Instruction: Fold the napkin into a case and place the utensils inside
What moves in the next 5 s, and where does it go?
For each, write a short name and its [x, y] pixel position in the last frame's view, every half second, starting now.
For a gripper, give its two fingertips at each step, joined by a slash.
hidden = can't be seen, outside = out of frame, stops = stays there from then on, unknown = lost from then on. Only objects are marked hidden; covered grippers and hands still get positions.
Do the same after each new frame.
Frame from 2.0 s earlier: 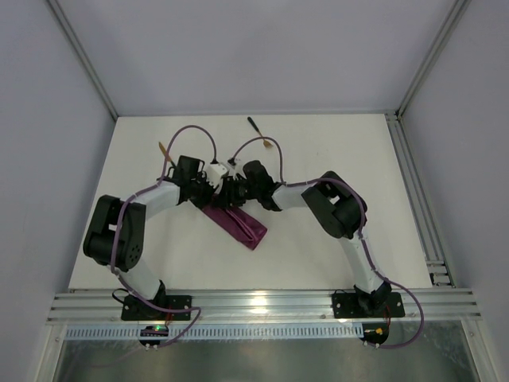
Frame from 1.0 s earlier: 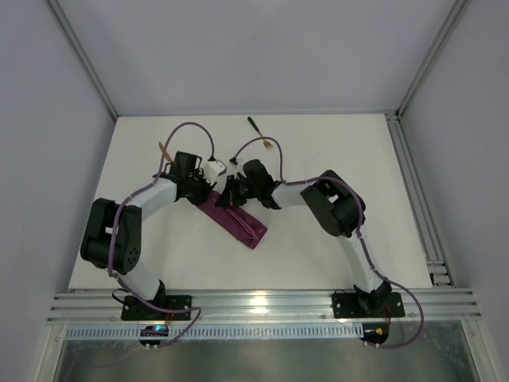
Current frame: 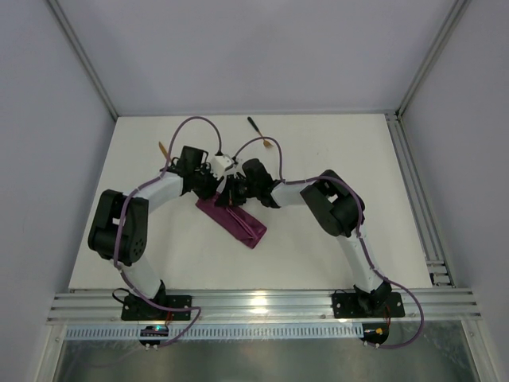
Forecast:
purple cloth napkin: [233, 220] [233, 220] [233, 219] [234, 217] [235, 214] [236, 208] [237, 204] stops
robot's right gripper: [216, 205]/[216, 205] [216, 205]/[216, 205] [216, 205]/[216, 205] [216, 205]/[216, 205] [218, 201]/[218, 201] [214, 195]/[214, 195] [216, 191]/[216, 191] [216, 191]/[217, 191] [224, 187]/[227, 189] [219, 190]/[222, 191] [215, 198]/[218, 199]

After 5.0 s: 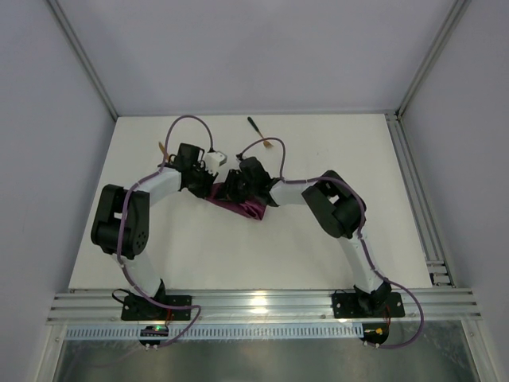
purple cloth napkin: [236, 201] [235, 199] [233, 197] [232, 195] [231, 192] [230, 190] [230, 189] [229, 189] [229, 189] [227, 184] [225, 182]
robot's right gripper: [216, 198]/[218, 199] [214, 194]/[217, 196] [214, 194]/[214, 194] [210, 187]/[210, 187] [207, 185]/[208, 185] [219, 182]/[223, 184] [244, 198]/[252, 194] [248, 214]/[254, 199] [251, 202]/[252, 198] [255, 187]/[255, 187] [252, 182]/[253, 181]

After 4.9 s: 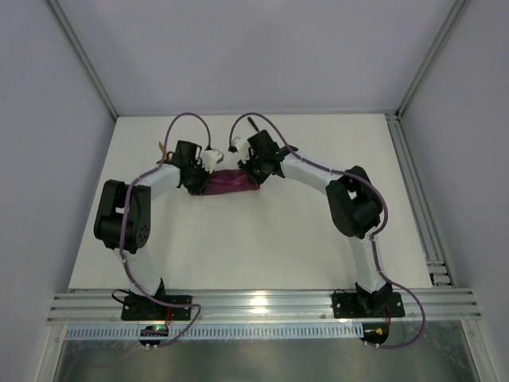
purple cloth napkin: [225, 182] [225, 181] [225, 181] [226, 183] [227, 188] [220, 216] [222, 220] [224, 219] [225, 218] [228, 215] [232, 211]
robot's left gripper: [203, 191]/[203, 191] [203, 191]/[203, 191] [202, 191]/[202, 191] [202, 192]/[202, 192] [202, 192]/[202, 192] [204, 195]/[204, 195] [207, 198]/[207, 198] [207, 199]/[207, 199] [207, 198]/[207, 198] [209, 191]/[214, 196] [217, 209]/[220, 216]
robot's right gripper: [251, 182]/[251, 181] [254, 183]/[256, 182] [248, 169]/[259, 163] [230, 172]/[241, 168] [235, 179]/[237, 179] [232, 220]/[236, 219] [231, 202]/[239, 201] [220, 212]/[229, 210] [218, 207]/[220, 207] [224, 208]/[224, 208] [228, 204]/[228, 204]

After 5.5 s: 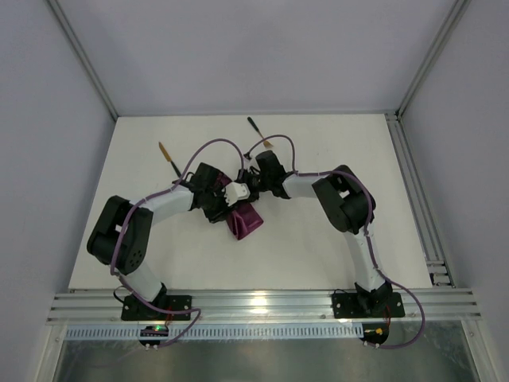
robot's left gripper: [221, 212]/[224, 219] [222, 211]/[225, 218] [226, 204]/[230, 211] [231, 200]/[233, 204] [234, 202]/[238, 208] [237, 207]/[238, 208] [239, 206]/[239, 206] [240, 206]/[240, 206] [243, 203]/[243, 203] [245, 201]/[245, 201] [246, 200]/[246, 200]
robot's right gripper: [226, 202]/[230, 202] [243, 183]/[249, 184] [244, 196]/[247, 196] [242, 203]/[242, 203] [239, 208]/[239, 208] [238, 207]/[238, 207] [238, 207]/[238, 207] [238, 207]/[238, 207] [245, 203]/[249, 204] [244, 204]/[250, 202] [239, 219]/[247, 215]

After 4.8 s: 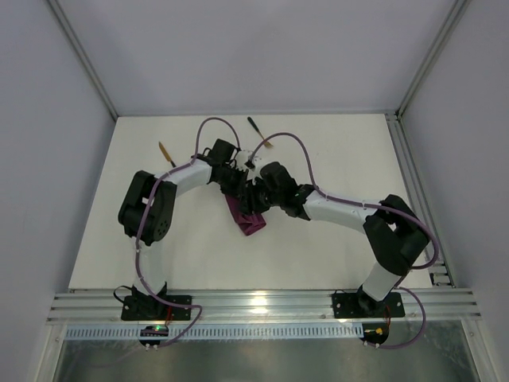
robot's left gripper: [246, 200]/[246, 200] [246, 200]/[246, 200] [241, 194]/[247, 197] [233, 187]/[236, 189] [234, 192]/[238, 197] [243, 195]/[244, 204] [248, 194]/[245, 209] [250, 196]/[245, 212] [253, 193]/[248, 209] [256, 193]/[249, 208] [252, 203]/[251, 205]
robot's right gripper: [237, 210]/[245, 206] [243, 218]/[243, 217] [253, 222]/[253, 222] [252, 219]/[252, 219] [254, 214]/[254, 214] [259, 216]/[259, 216] [261, 213]/[261, 213] stops

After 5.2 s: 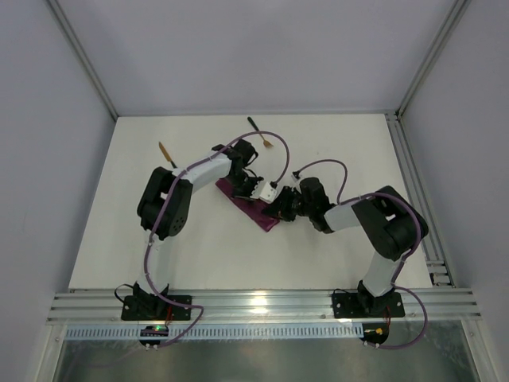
robot's left gripper: [252, 203]/[252, 203] [253, 201]/[253, 201] [253, 202]/[253, 202] [254, 199]/[254, 199] [255, 202]/[255, 202] [256, 202]/[256, 202] [254, 202]/[254, 202] [255, 199]/[255, 204] [244, 175]/[248, 186] [226, 165]/[232, 180] [230, 179]/[231, 183]
robot's right gripper: [262, 212]/[264, 213] [270, 194]/[275, 195] [267, 196]/[273, 197] [264, 206]/[264, 206] [262, 212]/[265, 213] [277, 198]/[279, 198] [266, 207]/[266, 207] [270, 219]/[270, 219] stops

